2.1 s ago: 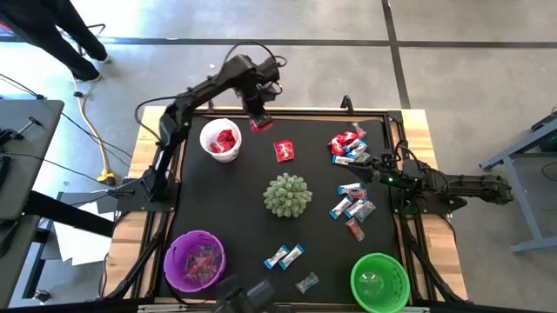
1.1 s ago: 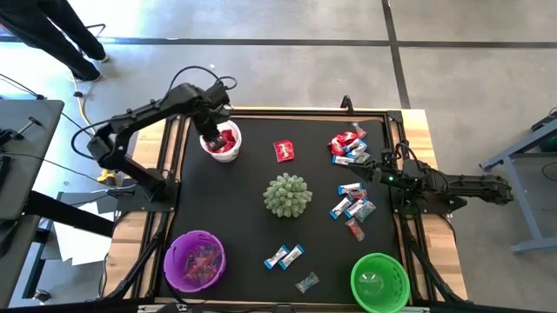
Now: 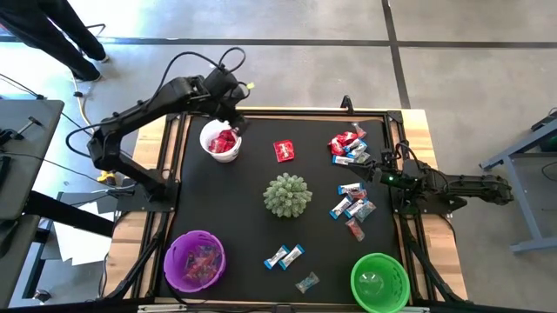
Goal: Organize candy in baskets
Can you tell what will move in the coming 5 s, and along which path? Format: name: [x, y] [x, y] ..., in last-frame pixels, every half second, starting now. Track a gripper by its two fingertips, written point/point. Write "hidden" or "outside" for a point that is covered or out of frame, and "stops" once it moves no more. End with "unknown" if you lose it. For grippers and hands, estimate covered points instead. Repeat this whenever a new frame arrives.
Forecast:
left gripper: [238, 133]/[246, 124] [262, 136]/[272, 128] [267, 143]/[277, 136] [266, 143]/[277, 135] [265, 142]/[275, 135] [251, 135]/[259, 128] [233, 128]/[240, 120] [223, 122]/[229, 114] [214, 116]/[221, 109] [207, 112]/[214, 105] [206, 110]/[213, 103]
right gripper: [348, 164]/[351, 162] [350, 162]/[352, 158] [357, 147]/[360, 143] [360, 141]/[363, 138] [360, 138]/[364, 134] [340, 141]/[341, 134] [314, 145]/[312, 134] [300, 149]/[297, 137] [289, 153]/[285, 141] [280, 156]/[276, 143] [280, 152]/[278, 146]

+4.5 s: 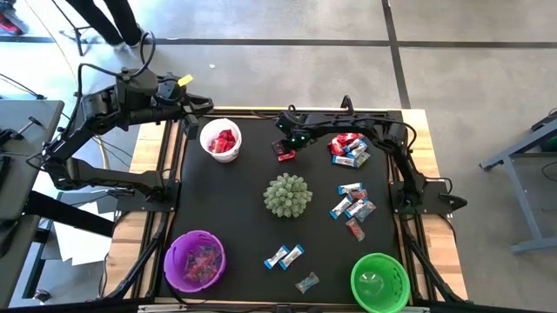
red candy packet: [284, 150] [283, 150] [275, 145] [253, 123] [234, 122] [223, 126] [223, 137] stops
left gripper: [207, 112]/[214, 105] [206, 110]/[213, 103] [203, 108]/[210, 101] [200, 106]/[205, 99] [203, 104]/[200, 96] [204, 103]/[199, 96] [204, 103]/[199, 96] [211, 104]/[207, 97] [218, 101]/[214, 94] [222, 92]/[217, 85] [224, 84]/[219, 77]
right gripper: [280, 156]/[276, 143] [280, 152]/[278, 146] [273, 146]/[271, 141] [254, 126]/[253, 121] [237, 125]/[235, 121] [228, 127]/[226, 123] [229, 128]/[226, 123] [276, 141]/[270, 134] [303, 159]/[297, 151] [319, 161]/[313, 152] [328, 155]/[324, 146]

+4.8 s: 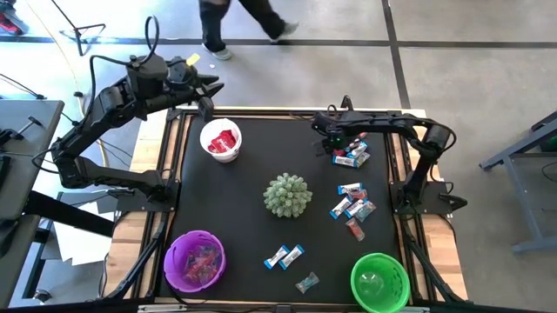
red candy packet: [338, 145] [339, 146] [338, 143] [328, 123] [319, 104] [311, 99] [309, 102] [308, 103] [305, 103] [302, 104] [301, 104]
left gripper: [224, 84]/[218, 77] [224, 84]/[219, 77] [227, 85]/[221, 78] [237, 90]/[232, 82] [247, 94]/[243, 86] [268, 96]/[266, 88] [287, 102]/[287, 93] [294, 115]/[296, 102] [300, 121]/[300, 103] [304, 119]/[303, 101] [302, 115]/[301, 105]
right gripper: [326, 156]/[320, 146] [332, 154]/[329, 146] [335, 148]/[334, 142] [328, 129]/[326, 124] [320, 111]/[319, 106] [313, 106]/[313, 102] [312, 108]/[312, 105] [311, 109]/[311, 106] [307, 110]/[307, 106] [301, 109]/[301, 106] [302, 109]/[302, 105]

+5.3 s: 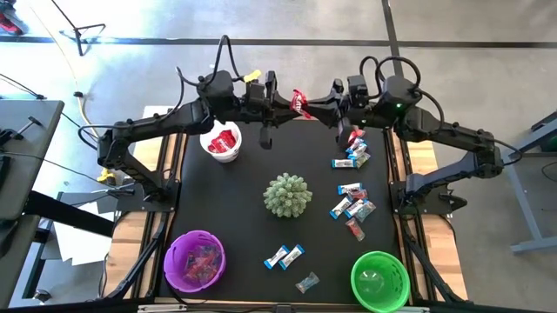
red candy packet: [300, 103] [287, 95] [225, 108] [224, 120] [224, 132] [223, 142] stops
left gripper: [301, 112]/[300, 107] [287, 104]/[285, 99] [225, 113]/[224, 108] [225, 124]/[228, 118] [225, 135]/[232, 129] [226, 141]/[236, 134] [229, 125]/[239, 116] [231, 115]/[241, 105] stops
right gripper: [302, 109]/[303, 104] [301, 109]/[303, 97] [311, 109]/[316, 99] [322, 125]/[326, 116] [333, 142]/[335, 133] [343, 155]/[344, 146] [347, 156]/[348, 145] [349, 157]/[350, 146] [349, 158]/[350, 148] stops

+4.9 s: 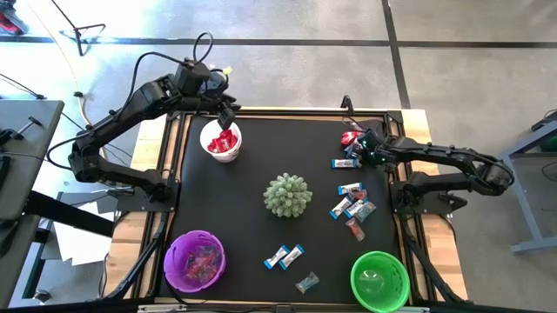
green candy in clear wrapper: [359, 158] [349, 142] [340, 127] [329, 118] [309, 115] [298, 111] [298, 104] [292, 105] [290, 104] [279, 115] [253, 144]
left gripper: [231, 115]/[241, 106] [242, 107]/[246, 99] [254, 99]/[251, 91] [275, 104]/[272, 96] [289, 108]/[287, 100] [292, 108]/[290, 99] [292, 110]/[290, 100] [292, 108]/[291, 99] [293, 108]/[291, 100] [282, 118]/[281, 115] [252, 146]/[255, 142]
right gripper: [352, 159]/[353, 154] [346, 145]/[347, 140] [339, 131]/[341, 127] [328, 123]/[330, 120] [309, 120]/[311, 116] [298, 116]/[300, 112] [298, 110]/[299, 106] [291, 111]/[292, 108] [289, 111]/[291, 108] [294, 117]/[297, 111] [307, 128]/[311, 120]

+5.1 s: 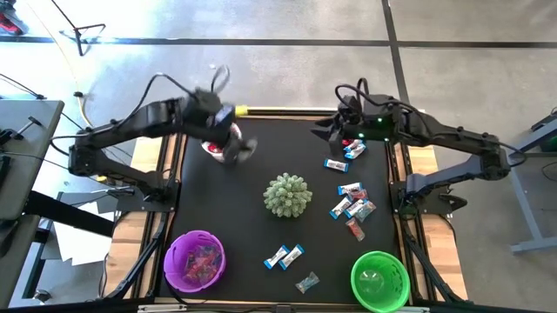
green candy in clear wrapper: [246, 152] [217, 210] [205, 249] [205, 257] stops
left gripper: [245, 154]/[248, 150] [214, 209]/[219, 207] [201, 249]/[209, 248] [220, 234]/[230, 229] [233, 205]/[243, 197] [231, 169]/[241, 161] [227, 141]/[235, 132] [226, 135]/[234, 126] [224, 137]/[232, 129] [221, 139]/[226, 131] [230, 127]/[232, 118]
right gripper: [311, 131]/[315, 123] [320, 145]/[324, 136] [326, 153]/[331, 143] [340, 165]/[343, 156] [350, 180]/[353, 170] [356, 195]/[357, 185] [356, 203]/[353, 192] [353, 203]/[349, 193] [348, 199]/[346, 193] [338, 189]/[336, 185] [317, 161]/[317, 157]

